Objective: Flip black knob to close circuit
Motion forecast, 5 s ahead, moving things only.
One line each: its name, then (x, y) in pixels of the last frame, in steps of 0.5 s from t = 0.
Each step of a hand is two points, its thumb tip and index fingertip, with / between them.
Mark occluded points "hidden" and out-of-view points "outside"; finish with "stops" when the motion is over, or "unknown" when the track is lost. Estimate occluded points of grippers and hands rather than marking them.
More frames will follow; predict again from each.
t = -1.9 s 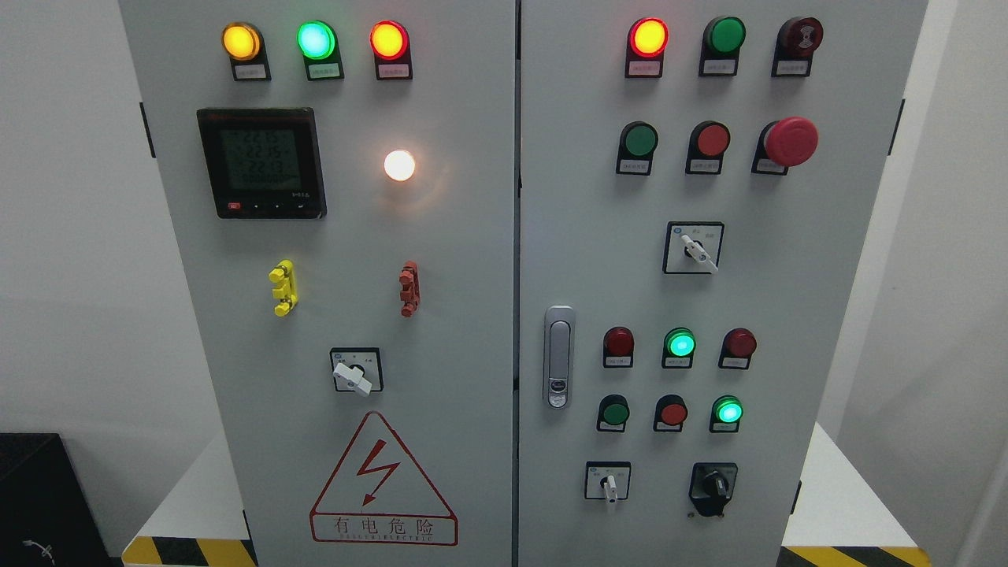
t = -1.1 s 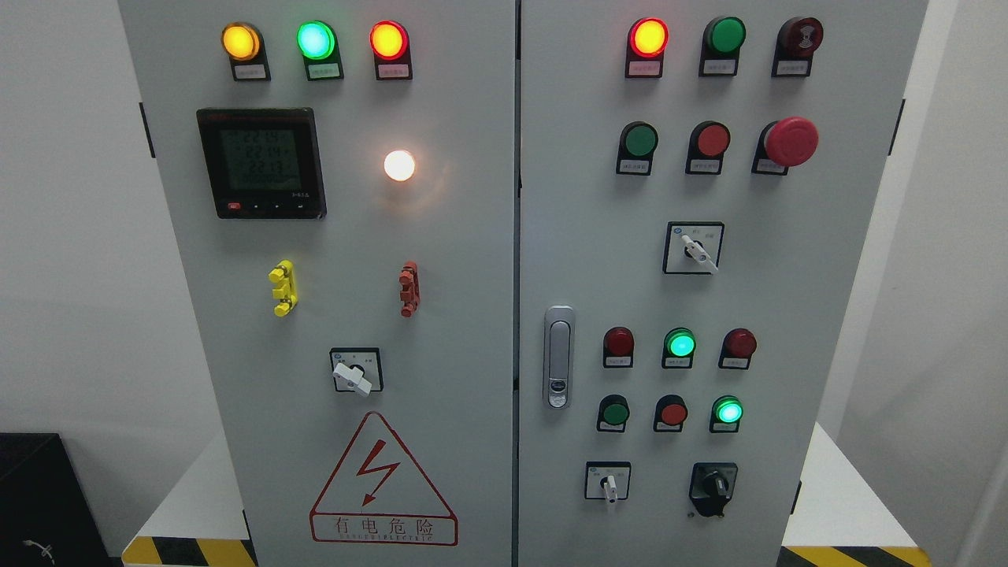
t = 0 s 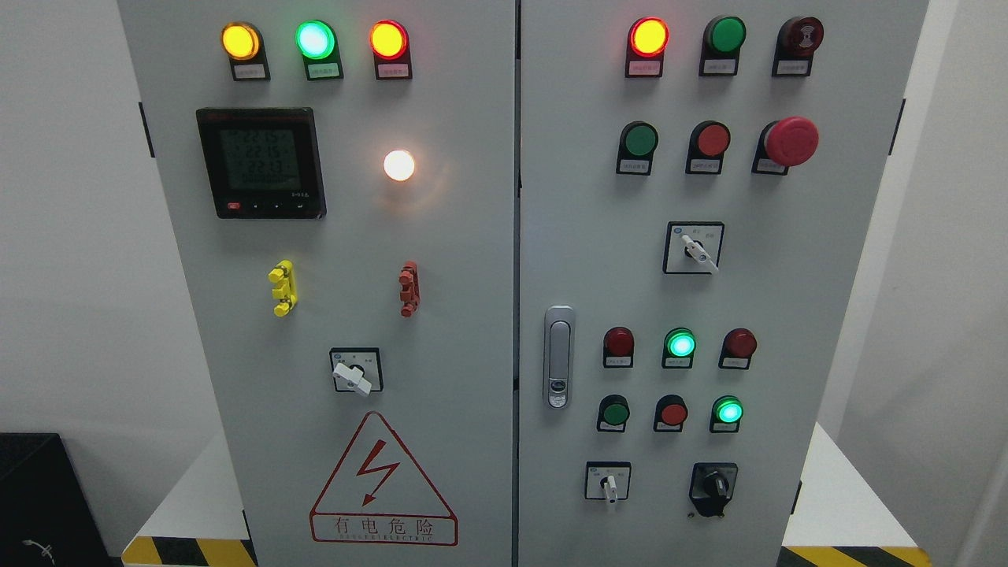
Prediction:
right robot hand: outside outside outside outside outside outside outside outside (675, 558)/(731, 564) (681, 541)/(730, 562) (684, 525)/(732, 558)

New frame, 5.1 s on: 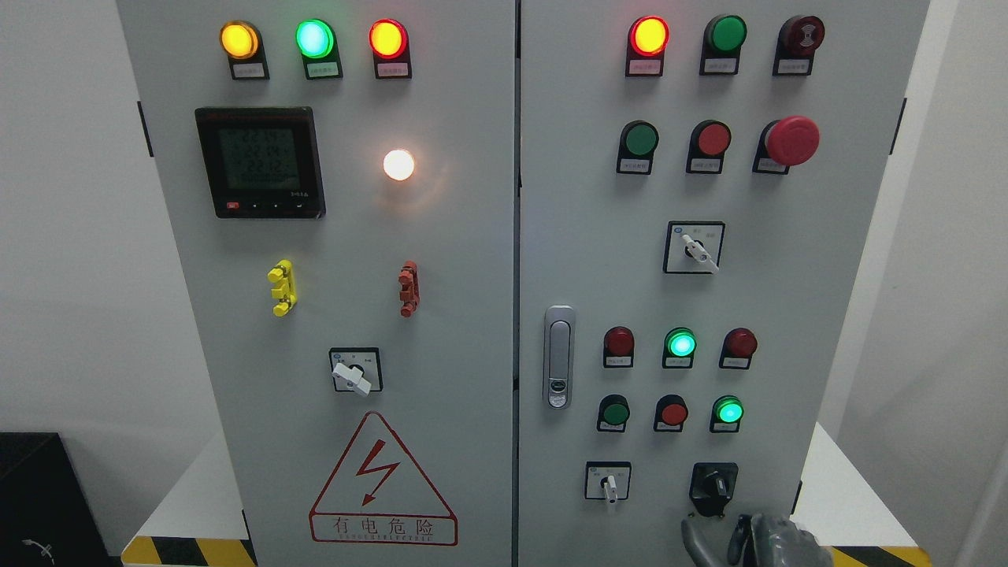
right robot hand: (685, 521)/(732, 558) (687, 510)/(735, 549) (695, 509)/(742, 547) (699, 506)/(751, 545) (702, 506)/(756, 547) (707, 506)/(761, 547) (712, 507)/(767, 547) (715, 508)/(770, 545) stops

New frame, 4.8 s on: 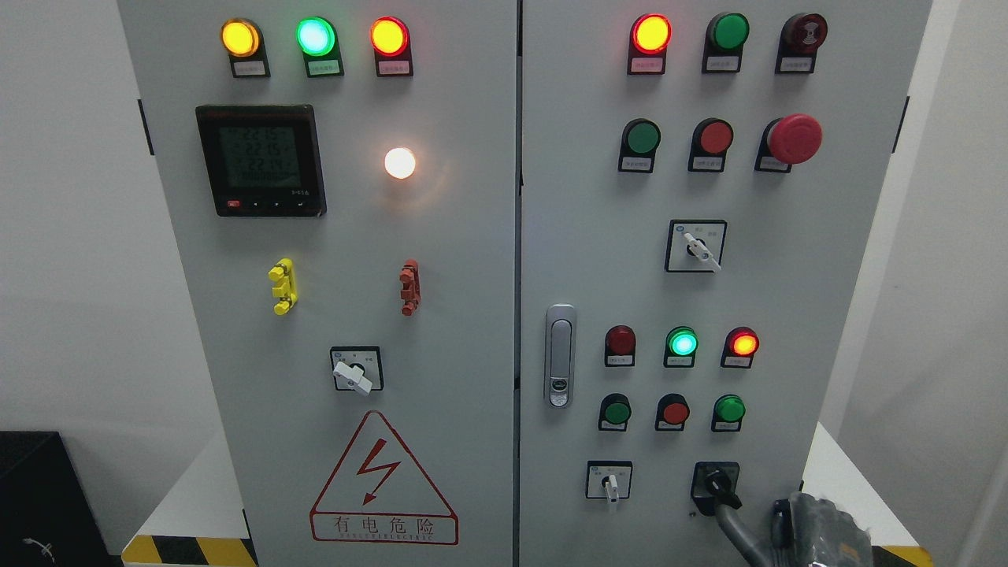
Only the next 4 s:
right robot hand: (721, 509)/(776, 543) (721, 509)/(776, 543) (709, 501)/(764, 540) (701, 507)/(752, 544) (695, 516)/(741, 550) (703, 542)/(730, 552) (709, 562)/(722, 551) (715, 565)/(724, 554) (726, 565)/(726, 554)

